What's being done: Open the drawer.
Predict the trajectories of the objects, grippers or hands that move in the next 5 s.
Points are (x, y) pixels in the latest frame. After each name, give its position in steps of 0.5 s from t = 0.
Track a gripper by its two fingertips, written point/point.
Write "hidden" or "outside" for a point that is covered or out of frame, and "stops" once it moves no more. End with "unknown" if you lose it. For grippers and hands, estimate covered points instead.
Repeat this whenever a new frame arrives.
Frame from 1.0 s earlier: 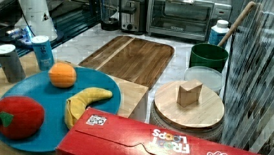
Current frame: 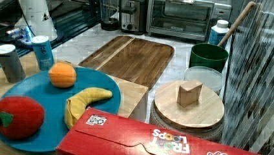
black robot gripper: outside outside outside (97, 42)/(113, 36) (96, 48)/(112, 41) (95, 58)/(111, 51) (88, 69)/(103, 62) (81, 77)/(97, 71) (84, 76)/(101, 70) (87, 74)/(106, 69) (95, 70)/(115, 66)

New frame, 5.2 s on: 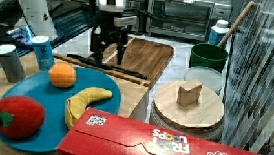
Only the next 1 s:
wooden drawer with black handle: (81, 96) (97, 78) (107, 67)
black robot gripper: (98, 67)/(119, 65) (116, 55)/(130, 53) (127, 48)/(137, 47)

